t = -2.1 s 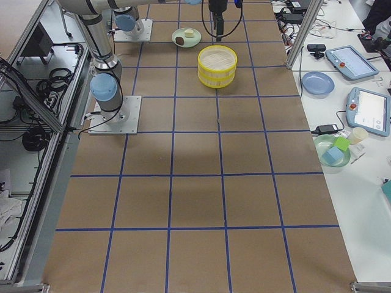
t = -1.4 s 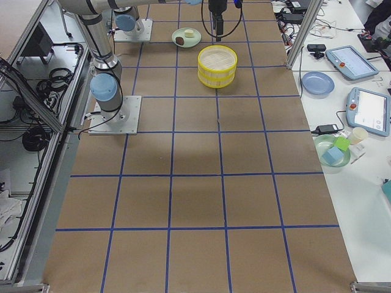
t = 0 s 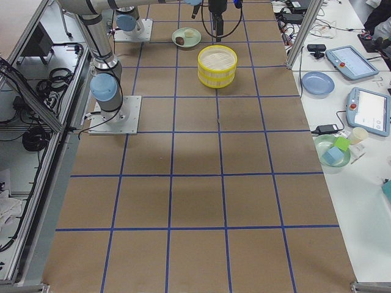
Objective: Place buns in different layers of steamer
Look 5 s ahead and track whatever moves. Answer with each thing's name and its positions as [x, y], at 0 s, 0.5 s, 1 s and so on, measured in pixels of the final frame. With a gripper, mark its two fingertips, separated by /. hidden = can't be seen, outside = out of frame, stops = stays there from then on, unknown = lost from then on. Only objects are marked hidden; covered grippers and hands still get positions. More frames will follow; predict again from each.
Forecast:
yellow steamer layer: [218, 62] [218, 62] [218, 62] [218, 62] [217, 62] [217, 62] [216, 63] [217, 67] [218, 71] [218, 74] [218, 74]
robot's left gripper: [193, 11]/[192, 19] [191, 18]/[190, 25] [190, 25]/[189, 31] [190, 28]/[189, 34] [190, 29]/[189, 35] [190, 32]/[189, 35] [195, 26]/[195, 27] [203, 21]/[204, 21] [215, 32]/[215, 32] [216, 49]/[217, 50] [214, 59]/[216, 61]
robot's right gripper: [216, 30]/[218, 41] [215, 30]/[218, 41] [215, 38]/[217, 49] [219, 59]/[220, 70] [219, 67]/[219, 78] [217, 72]/[217, 78] [217, 72]/[217, 73] [221, 69]/[221, 70] [223, 87]/[224, 88] stops

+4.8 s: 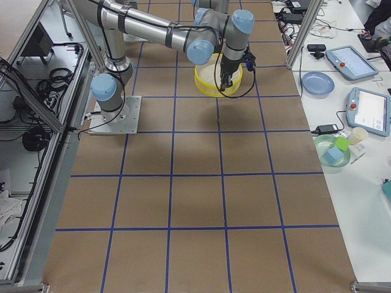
yellow steamer layer: [218, 74] [218, 73] [217, 71] [216, 63] [216, 58] [216, 60] [216, 61] stops
robot's left gripper: [214, 58]/[215, 59] [215, 57]/[218, 61] [214, 42]/[217, 50] [206, 24]/[206, 33] [191, 23]/[190, 32] [181, 28]/[182, 36] [180, 31]/[181, 39] [180, 33]/[181, 40] [180, 34]/[181, 41] stops
robot's right gripper: [222, 89]/[223, 91] [222, 89]/[222, 90] [221, 85]/[221, 86] [216, 70]/[216, 71] [218, 69]/[218, 70] [219, 73]/[219, 73] [218, 72]/[218, 73] [216, 73]/[216, 74] [215, 74]/[215, 75] [217, 61]/[219, 68] [216, 36]/[219, 46]

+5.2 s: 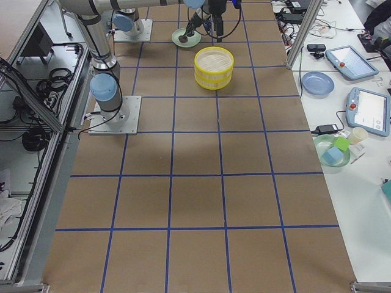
brown bun: [183, 38] [194, 28] [206, 18] [210, 31] [213, 43] [218, 54] [222, 63] stops
robot's left gripper: [183, 37]/[183, 38] [193, 28]/[193, 29] [207, 15]/[207, 16] [217, 21]/[218, 22] [216, 39]/[217, 39] [213, 45]/[216, 46] [214, 29]/[219, 33] [210, 6]/[213, 13] outside outside outside

